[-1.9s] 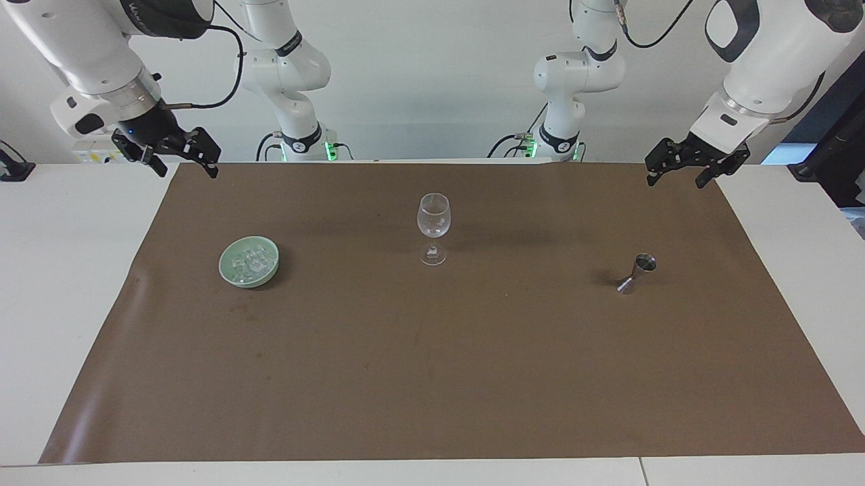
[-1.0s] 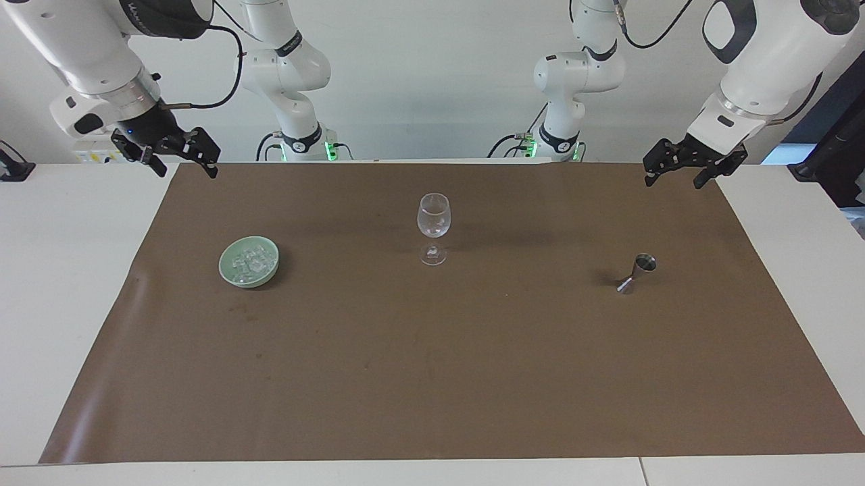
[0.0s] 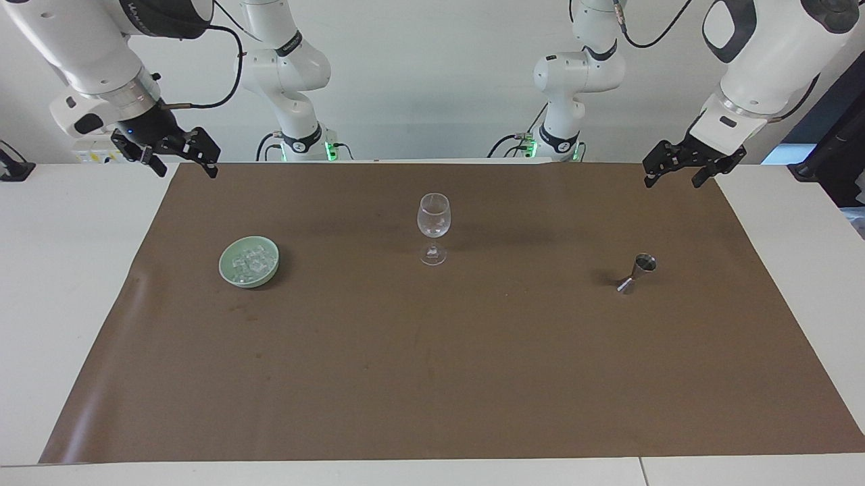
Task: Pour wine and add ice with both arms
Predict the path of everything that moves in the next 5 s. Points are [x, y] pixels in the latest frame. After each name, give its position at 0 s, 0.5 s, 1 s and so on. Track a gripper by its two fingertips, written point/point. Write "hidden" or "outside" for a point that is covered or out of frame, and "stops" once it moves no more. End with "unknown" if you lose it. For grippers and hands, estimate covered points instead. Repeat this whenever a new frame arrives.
metal jigger: [637, 274] [637, 274] [637, 274] [637, 274] [637, 274] [637, 274] [637, 274] [637, 274] [637, 274] [638, 274] [607, 250]
robot's left gripper: [651, 184]/[695, 183] [663, 212]/[681, 191] [689, 265]/[678, 231] [694, 290]/[676, 255] [670, 297]/[652, 264] [661, 295]/[640, 264] [641, 299]/[620, 269] [646, 299]/[624, 268] [645, 297]/[625, 270] [634, 287]/[628, 280] [610, 267]/[605, 259]

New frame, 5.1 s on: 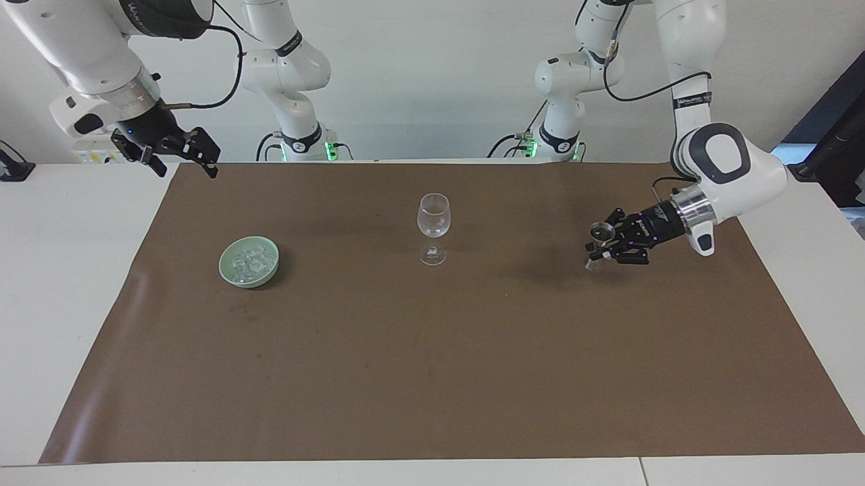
metal jigger: [599, 244] [523, 203] [479, 191] [470, 200] [467, 200] [466, 201] [465, 203] [463, 203] [462, 203] [460, 201] [470, 210]
robot's left gripper: [594, 259]/[590, 251] [517, 214]/[516, 206] [475, 202]/[476, 194] [467, 212]/[467, 205] [464, 212]/[465, 205] [466, 213]/[468, 207] [464, 215]/[466, 210] [463, 215]/[466, 210] [463, 215]/[466, 211] [461, 214]/[464, 210] [469, 223]/[469, 217]

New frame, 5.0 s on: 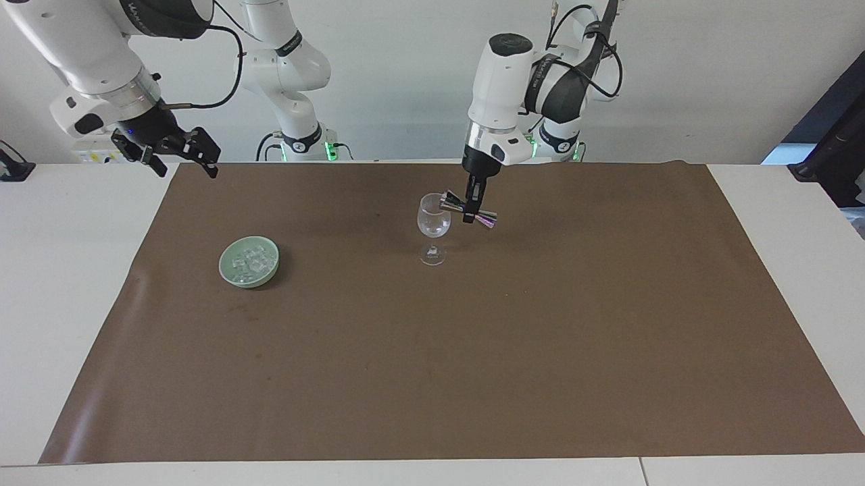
metal jigger: [468, 209] [514, 233] [568, 249] [608, 265] [636, 278] stops
robot's left gripper: [468, 222]/[468, 216] [514, 247]/[511, 240] [567, 264]/[563, 256] [605, 279]/[600, 271] [633, 291]/[627, 284] [633, 293]/[628, 285] [639, 297]/[624, 278] [670, 294]/[653, 265] [670, 284]/[679, 261] [655, 247]/[690, 241] [638, 221]/[679, 219]
robot's right gripper: [165, 173]/[212, 174] [181, 188]/[226, 188] [212, 225]/[254, 220] [222, 258]/[262, 252] [233, 258]/[268, 251] [229, 258]/[262, 250] [235, 267]/[265, 260] [238, 267]/[267, 261] stops

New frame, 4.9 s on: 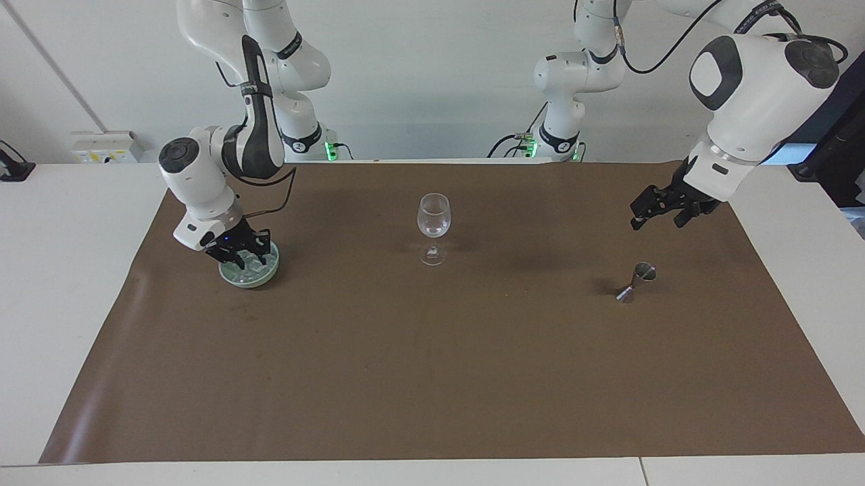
clear ice cube: [251, 266] [251, 266] [251, 266] [251, 266] [259, 245] [359, 208] [416, 206] [438, 202] [436, 215] [434, 223] [434, 224]
robot's left gripper: [637, 226]/[677, 223] [643, 194]/[687, 195] [644, 186]/[689, 188] stops
robot's right gripper: [243, 267]/[263, 263] [242, 267]/[260, 263] [244, 266]/[259, 263] [246, 267]/[257, 264] [249, 249]/[261, 246] [351, 205]/[364, 203] [432, 207]/[444, 206] [434, 205]/[445, 204] [431, 198]/[445, 197] [423, 199]/[446, 197] [351, 202]/[394, 202]

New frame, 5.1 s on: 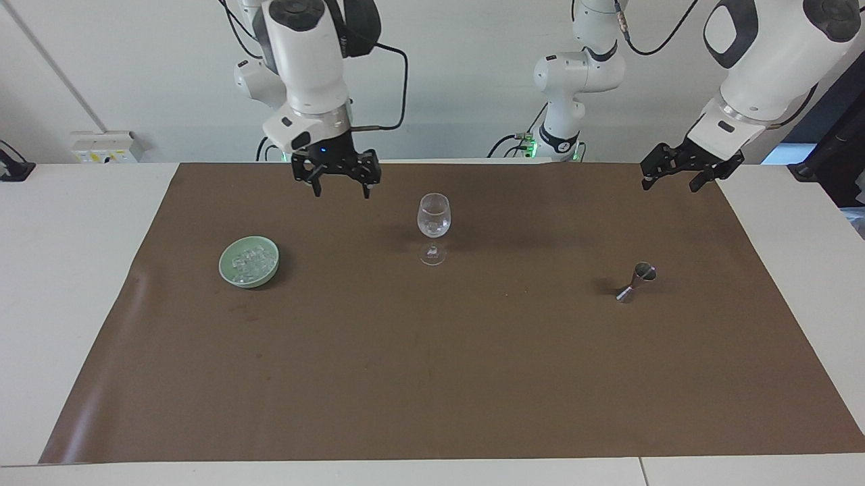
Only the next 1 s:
robot's right gripper: [322, 195]/[367, 196] [187, 173]/[233, 177] [159, 182]/[206, 183]

